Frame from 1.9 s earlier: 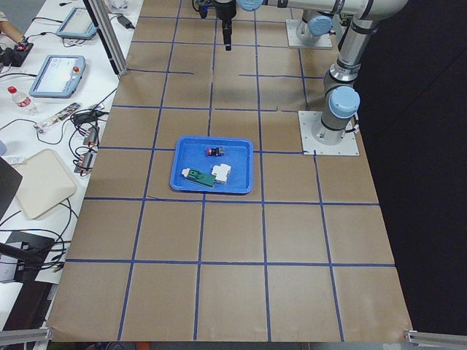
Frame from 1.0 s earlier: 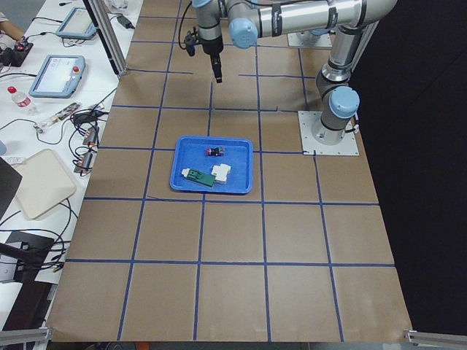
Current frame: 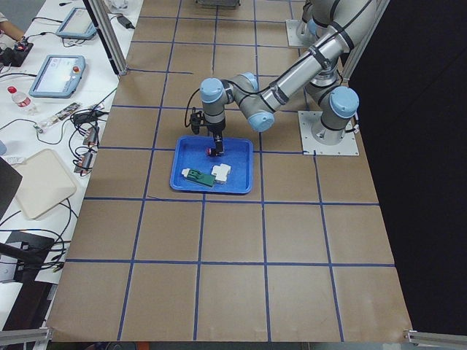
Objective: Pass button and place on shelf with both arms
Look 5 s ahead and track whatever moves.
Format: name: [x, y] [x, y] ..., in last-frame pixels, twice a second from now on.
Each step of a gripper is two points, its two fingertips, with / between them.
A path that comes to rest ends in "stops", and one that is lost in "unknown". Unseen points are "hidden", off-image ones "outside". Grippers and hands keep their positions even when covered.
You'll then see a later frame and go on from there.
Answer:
red and black push button: [215, 152] [215, 152] [216, 152] [212, 144] [207, 133] [204, 108] [202, 73] [208, 43] [215, 14] hidden hidden
robot's left gripper: [220, 150]/[218, 134] [220, 157]/[218, 141] [224, 160]/[223, 146] [225, 157]/[224, 150] [220, 149]/[220, 142] [208, 120]/[213, 114] [203, 82]/[210, 79] [205, 47]/[213, 45] [214, 20]/[222, 19] [214, 4]/[222, 4] [213, 1]/[221, 2]

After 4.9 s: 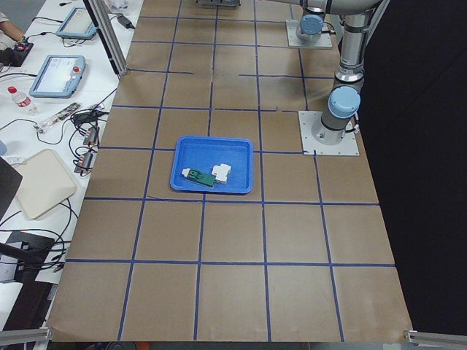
robot's left gripper: [213, 2]/[221, 3] outside outside/[222, 0] outside/[221, 1] [213, 0]/[221, 1] [213, 1]/[221, 2] [213, 0]/[221, 1] outside [206, 3]/[226, 3] [204, 30]/[221, 22] [210, 47]/[219, 34]

